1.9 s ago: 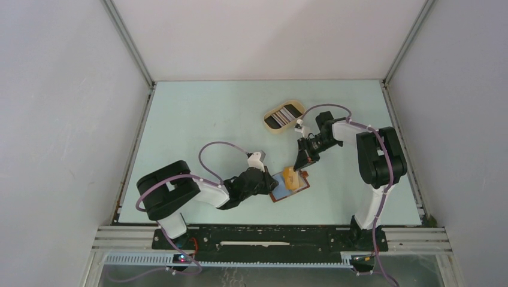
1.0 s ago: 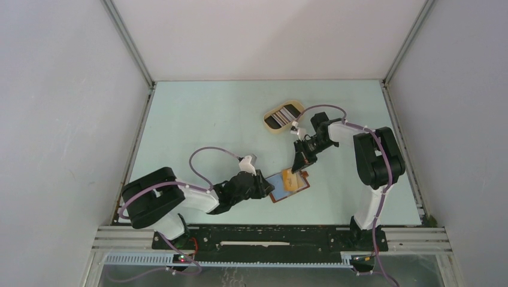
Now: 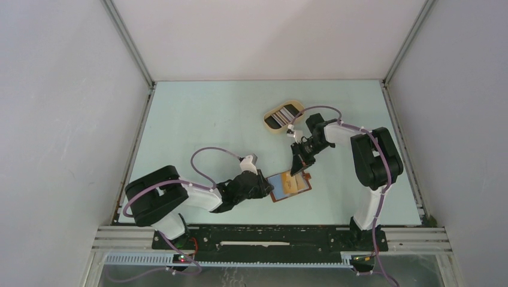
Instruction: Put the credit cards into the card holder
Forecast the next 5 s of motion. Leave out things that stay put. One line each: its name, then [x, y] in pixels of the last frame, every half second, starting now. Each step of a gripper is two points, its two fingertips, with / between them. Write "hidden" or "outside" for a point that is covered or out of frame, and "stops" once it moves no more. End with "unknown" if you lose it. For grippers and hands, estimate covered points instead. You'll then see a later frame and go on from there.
robot's right gripper: [292, 174]/[292, 174] [292, 175]/[292, 175] [290, 175]/[290, 175] [287, 177]/[287, 177] [284, 178]/[285, 178] [283, 176]/[287, 175] [289, 170]/[289, 169] [288, 179]/[288, 179] [285, 183]/[285, 183] stops

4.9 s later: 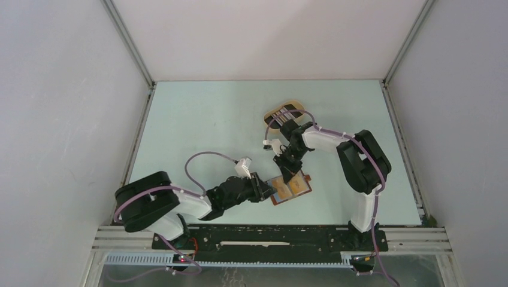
robot's right gripper: [285, 183]/[285, 183] [285, 183]/[285, 183] [285, 183]/[285, 183] [285, 183]/[285, 183] [285, 183]/[285, 183] [285, 183]/[285, 183] [285, 183]/[285, 183] [285, 183]/[285, 183] [285, 183]/[285, 183] [284, 183]/[285, 182] [287, 169]/[288, 167]

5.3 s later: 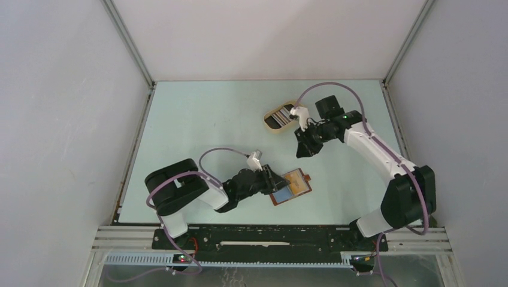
robot's left gripper: [285, 182]/[289, 181] [292, 175]/[298, 174] [262, 130]/[280, 139] [251, 133]/[271, 143] stops
robot's right gripper: [297, 156]/[299, 154] [310, 143]/[317, 135] [293, 111]/[302, 98] [283, 106]/[292, 97] [284, 111]/[293, 104] [286, 114]/[294, 108] [289, 113]/[293, 110] stops

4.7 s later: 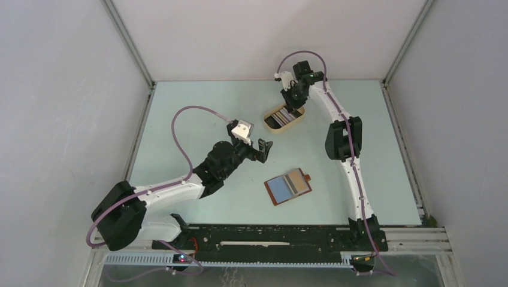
black credit card: [293, 111] [293, 111] [294, 109] [294, 107] [294, 104] [294, 106] [291, 124] [287, 151] [284, 154] [281, 157] [277, 168]
robot's left gripper: [251, 131]/[271, 141] [251, 131]/[271, 141] [251, 131]/[271, 141] [251, 133]/[270, 143] [250, 133]/[270, 143] [251, 133]/[270, 143] [248, 144]/[264, 153] [263, 166]/[268, 172] [274, 160]/[278, 162] [277, 157]/[277, 157] [271, 164]/[271, 164]
robot's right gripper: [289, 112]/[290, 111] [290, 111]/[290, 111] [291, 108]/[291, 108] [295, 104]/[295, 104] [296, 101]/[296, 101] [295, 96]/[295, 96] [295, 122]/[295, 122] [292, 146]/[292, 146] [289, 147]/[289, 147] [285, 151]/[285, 151] [290, 157]/[290, 153]

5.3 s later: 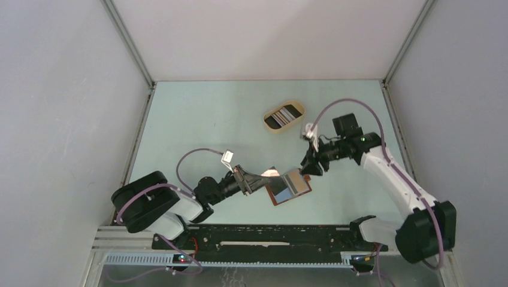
black credit card: [275, 182] [279, 186] [279, 183] [279, 184] [280, 183] [281, 183] [280, 185] [282, 185] [285, 186] [287, 188] [289, 189]
robot's left gripper: [271, 179]/[271, 179] [276, 184]/[276, 184] [275, 181]/[275, 181] [277, 181]/[277, 181] [278, 181]/[278, 181] [278, 181]/[278, 181] [277, 182]/[277, 182] [279, 182]/[279, 182] [283, 184]/[283, 184] [283, 186]/[283, 186] [285, 187]/[285, 187]
robot's right gripper: [300, 172]/[300, 165] [300, 179]/[300, 177] stops

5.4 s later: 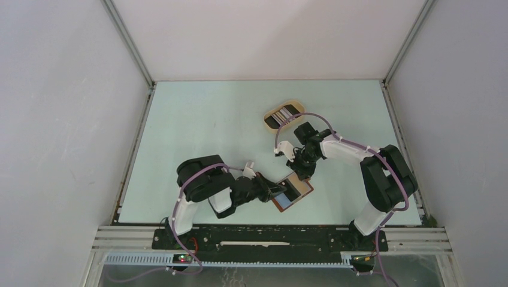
black credit card: [290, 189] [292, 190] [292, 190] hidden hidden hidden hidden hidden [296, 182] stops
robot's left gripper: [286, 188]/[286, 188] [288, 188]/[288, 188] [288, 188]/[288, 188] [288, 188]/[289, 188] [288, 189]/[289, 188] [288, 189]/[290, 186] [288, 189]/[290, 186] [287, 186]/[289, 184] [276, 174]/[278, 175] [286, 187]/[286, 187] [290, 189]/[290, 189]
robot's right gripper: [300, 179]/[300, 178] [297, 178]/[298, 175] [289, 193]/[289, 193] [284, 201]/[284, 201] [287, 196]/[287, 196] [290, 193]/[290, 193] [295, 189]/[295, 189] [297, 186]/[297, 186] [297, 182]/[299, 170] [306, 171]/[307, 170] [308, 174]/[308, 174]

